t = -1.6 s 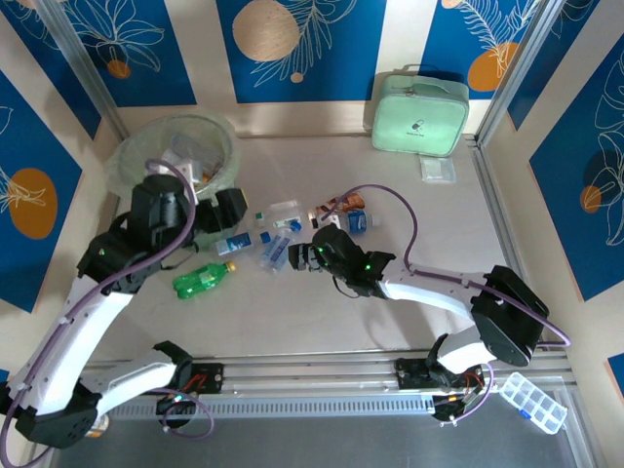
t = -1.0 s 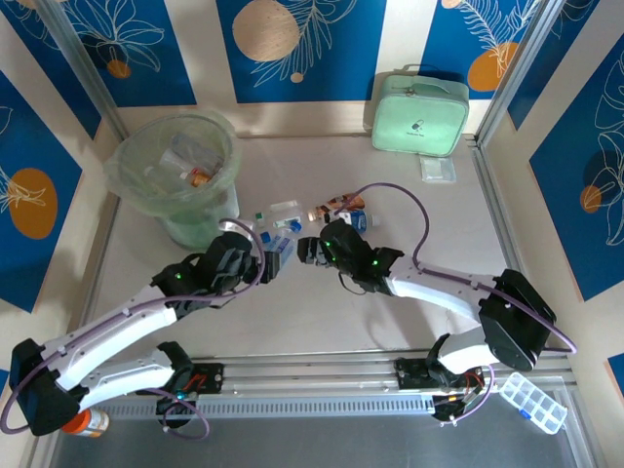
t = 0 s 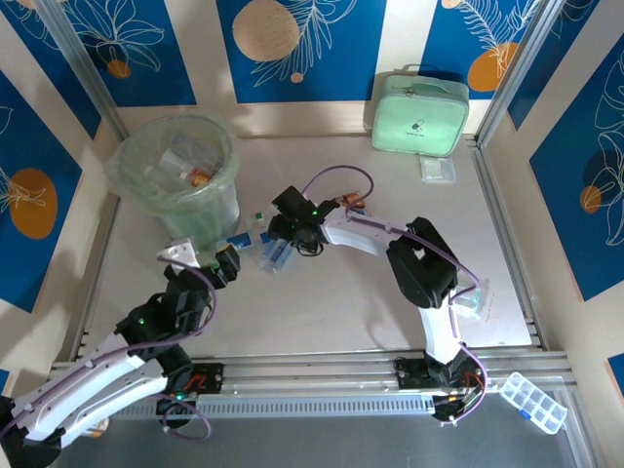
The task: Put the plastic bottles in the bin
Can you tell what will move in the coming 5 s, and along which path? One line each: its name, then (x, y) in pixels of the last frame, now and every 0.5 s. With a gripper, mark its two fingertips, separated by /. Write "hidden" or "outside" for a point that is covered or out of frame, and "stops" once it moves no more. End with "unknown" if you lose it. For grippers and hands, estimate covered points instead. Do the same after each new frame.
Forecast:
clear bottle with blue cap: (280, 248) (284, 254) (288, 260) (300, 260) (308, 247) (294, 247) (293, 251) (293, 252) (269, 235) (248, 216) hidden
robot's left gripper: (193, 256)/(228, 246) (188, 259)/(223, 248) (188, 259)/(223, 248) (227, 254)/(261, 254) (277, 263)/(303, 275) (284, 258)/(304, 267) (287, 258)/(298, 261) (286, 258)/(296, 262) (265, 251)/(277, 254) (226, 192)/(244, 188) (178, 164)/(191, 149)
robot's right gripper: (278, 233)/(305, 241) (276, 237)/(299, 244) (282, 245)/(300, 250) (296, 246)/(313, 249) (303, 234)/(318, 235) (287, 238)/(300, 237) (284, 242)/(297, 239) (283, 238)/(306, 234) (314, 235)/(340, 232) (301, 244)/(328, 236) (293, 248)/(320, 239)

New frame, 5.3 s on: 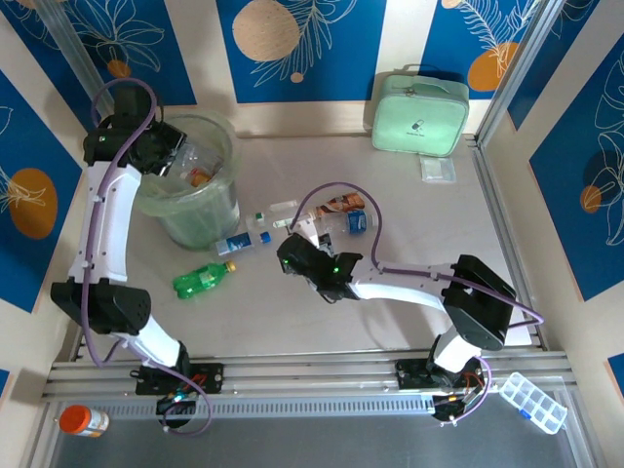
clear bottle with blue cap: (158, 168) (159, 174) (161, 180) (161, 186) stops
green bottle with yellow cap: (202, 280) (202, 280) (202, 280) (202, 280) (202, 280) (202, 280) (202, 279) (203, 279) (202, 282) (198, 284) (191, 285)
robot's left gripper: (169, 159)/(178, 142) (169, 190)/(177, 174) (170, 195)/(185, 165) (160, 183)/(182, 146) (171, 256)/(202, 231) (178, 318)/(197, 285) (188, 298)/(199, 263) (198, 291)/(203, 257) (196, 296)/(199, 272) (194, 288)/(197, 269) (182, 288)/(189, 271)
robot's right gripper: (290, 249)/(317, 239) (288, 250)/(315, 240) (291, 249)/(318, 240) (297, 245)/(325, 238) (306, 240)/(335, 237) stops

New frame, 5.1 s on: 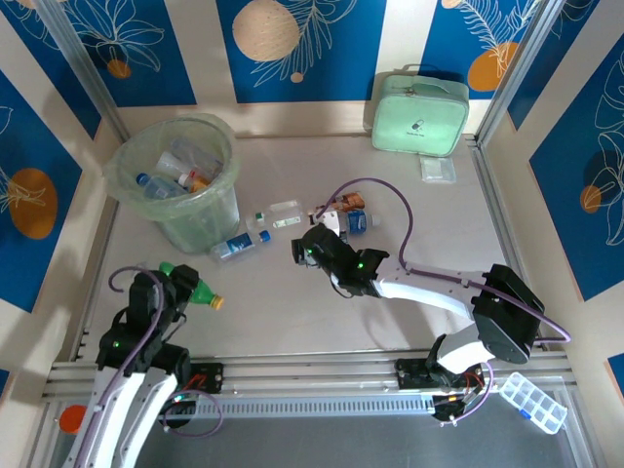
green bottle with yellow cap: (189, 286) (191, 289) (179, 214) (174, 146) (179, 154) (188, 155) (190, 158) (181, 173) hidden (181, 173) (181, 173)
robot's left gripper: (182, 287)/(190, 272) (190, 278)/(204, 273) (181, 202)/(199, 194) (151, 142)/(165, 124) (172, 163)/(181, 145) (187, 160)/(200, 137) (178, 157)/(197, 126) (165, 151)/(189, 121) (204, 178)/(240, 173) (245, 241)/(279, 248) (253, 245)/(285, 251)
robot's right gripper: (302, 241)/(330, 236) (298, 245)/(326, 239) (294, 247)/(321, 240) (294, 249)/(321, 241) (292, 249)/(319, 241) (291, 249)/(318, 241) (291, 250)/(318, 241) (291, 250)/(318, 241) (307, 239)/(336, 234) (337, 225)/(365, 228) (368, 219)/(388, 240)

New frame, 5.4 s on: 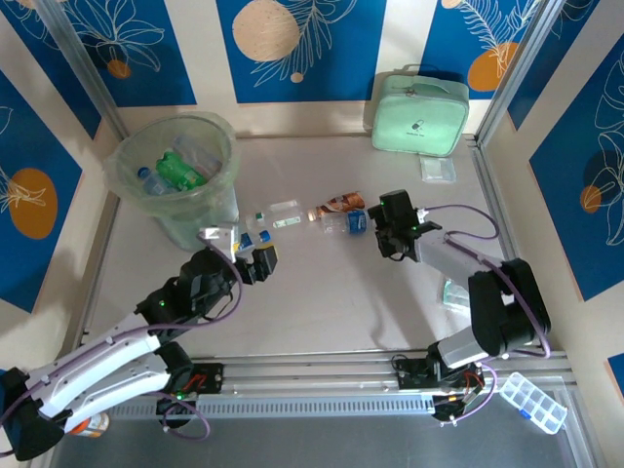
clear bottle with white cap and blue label: (349, 222) (349, 222) (348, 224) (351, 223) (327, 246) (313, 255) (311, 259) (309, 258) (273, 211) (232, 162) (199, 154)
robot's left gripper: (240, 241)/(271, 245) (238, 240)/(269, 244) (233, 239)/(265, 242) (237, 241)/(271, 244) (269, 247)/(300, 258) (294, 256)/(320, 271) (303, 258)/(319, 268) (303, 257)/(317, 265) (287, 240)/(302, 246) (215, 162)/(232, 153) (172, 146)/(183, 130)
robot's right gripper: (377, 216)/(386, 241) (375, 212)/(381, 236) (373, 218)/(375, 230) (376, 215)/(379, 224) (340, 216)/(348, 220) (318, 222)/(326, 222) (315, 228)/(323, 227) (313, 229)/(333, 229) (346, 223)/(367, 228) (324, 227)/(348, 230) (326, 229)/(349, 231)

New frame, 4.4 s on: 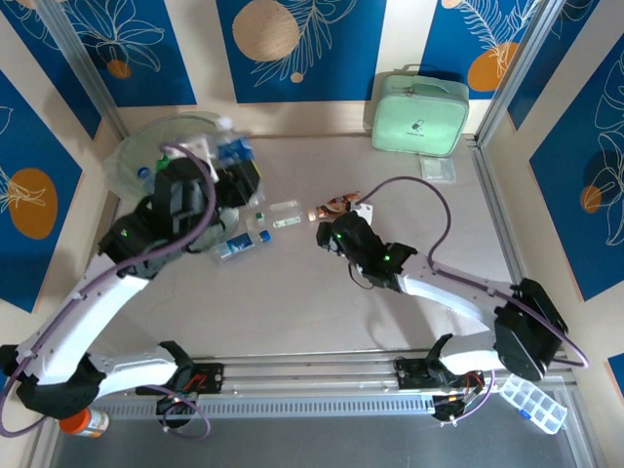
clear bottle with white cap and blue label: (239, 164) (205, 156) (190, 154) (199, 154) (202, 149) stops
robot's left gripper: (233, 173)/(251, 167) (180, 152)/(191, 136) (181, 161)/(191, 145) (192, 162)/(205, 144) (182, 160)/(202, 132) (185, 169)/(214, 152) (235, 229)/(262, 229) (248, 237)/(272, 239) (240, 234)/(263, 236) stops
robot's right gripper: (328, 227)/(351, 231) (326, 229)/(349, 231) (325, 228)/(349, 229) (324, 231)/(348, 231) (324, 230)/(348, 231) (325, 230)/(348, 230) (329, 228)/(353, 231) (342, 200)/(368, 220) (341, 189)/(358, 214) (347, 198)/(356, 214) (357, 206)/(366, 218)

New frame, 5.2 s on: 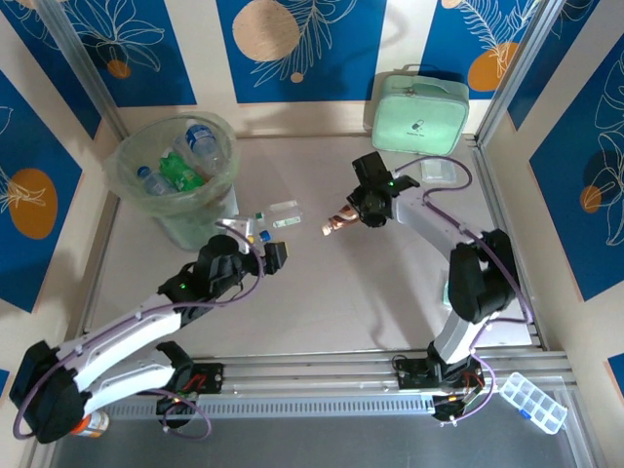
brown coffee bottle: (348, 215) (327, 233) (304, 242) (296, 243) (295, 243) (261, 217) (218, 185) (176, 153) (172, 151) (177, 158) (180, 162)
robot's left gripper: (253, 239)/(282, 243) (297, 251)/(319, 259) (301, 249)/(322, 257) (295, 247)/(308, 251) (294, 246)/(306, 250) (290, 241)/(301, 244) (254, 203)/(268, 202) (166, 153)/(181, 142) (172, 156)/(183, 144) (170, 168)/(186, 152) (167, 176)/(195, 150)
robot's right gripper: (358, 202)/(367, 214) (329, 224)/(342, 230) (302, 227)/(313, 229) (295, 229)/(305, 230) (291, 228)/(311, 231) (313, 229)/(335, 230) (331, 224)/(354, 228) (320, 225)/(343, 227) (311, 230)/(335, 230) stops

